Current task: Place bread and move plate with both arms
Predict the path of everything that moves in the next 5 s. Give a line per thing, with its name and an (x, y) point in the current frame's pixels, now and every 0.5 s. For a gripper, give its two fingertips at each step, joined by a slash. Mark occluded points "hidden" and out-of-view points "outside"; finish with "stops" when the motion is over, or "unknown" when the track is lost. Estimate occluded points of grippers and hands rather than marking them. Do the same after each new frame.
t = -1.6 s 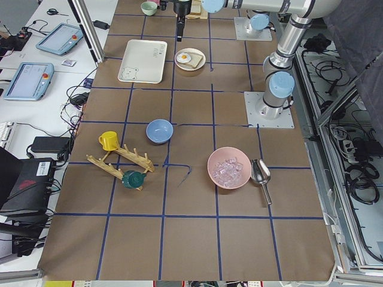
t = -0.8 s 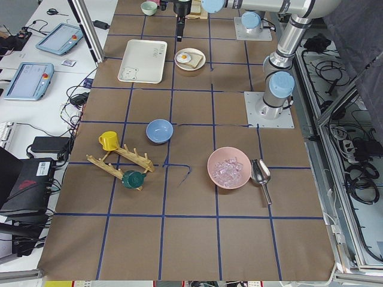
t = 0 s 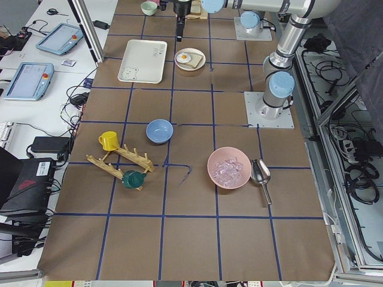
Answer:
brown-crusted bread slice: (194, 8) (194, 8) (194, 8) (194, 7) hidden hidden hidden (184, 34) (187, 41) (190, 50) (191, 53)
left gripper: outside (190, 11)/(192, 6) (190, 11)/(192, 6) (190, 9)/(192, 5) outside outside outside (176, 38)/(179, 32) (178, 44)/(182, 39) (181, 51)/(186, 46) (180, 53)/(188, 48)

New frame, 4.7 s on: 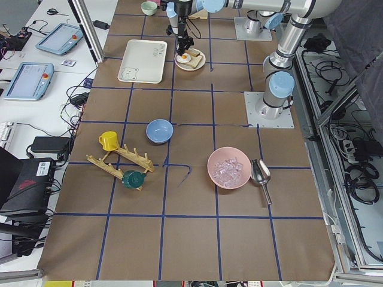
brown-crusted bread slice: (191, 53) (191, 54) (190, 55) (189, 57) (189, 57) (189, 57) (189, 57) (188, 57) (184, 56) (181, 56) (165, 50)
round cream plate: (190, 59) (190, 59) (190, 59) (190, 59) (190, 59) (190, 59) (190, 59) (188, 59) (186, 58) (183, 57) (167, 51)
right gripper: (180, 42)/(180, 38) (180, 43)/(180, 38) (181, 43)/(181, 39) (182, 49)/(182, 44) (184, 59)/(184, 54) (187, 67)/(186, 61) (192, 72)/(190, 65) (193, 73)/(191, 67) (190, 69)/(189, 65) (187, 65)/(187, 63) (172, 60)/(172, 58)
left gripper: (181, 53)/(187, 48) (180, 53)/(188, 48) (179, 52)/(188, 48) (174, 43)/(183, 40) outside outside outside outside outside outside outside

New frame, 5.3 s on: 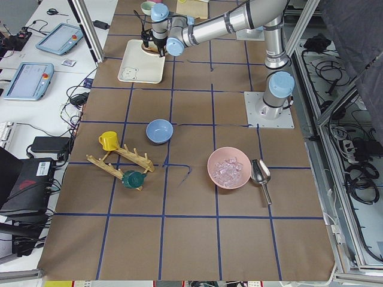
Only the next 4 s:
brown-crusted bread slice: (153, 46) (147, 49) (141, 52) (142, 54) stops
round cream plate: (156, 47) (149, 50) (143, 53) (143, 55) stops
right gripper: (162, 57)/(162, 54) (155, 59)/(155, 57) (149, 62)/(149, 59) (151, 62)/(150, 58) (154, 63)/(152, 57) (171, 51)/(170, 46) (190, 38)/(189, 33) (186, 38)/(186, 33) (183, 38)/(183, 34)

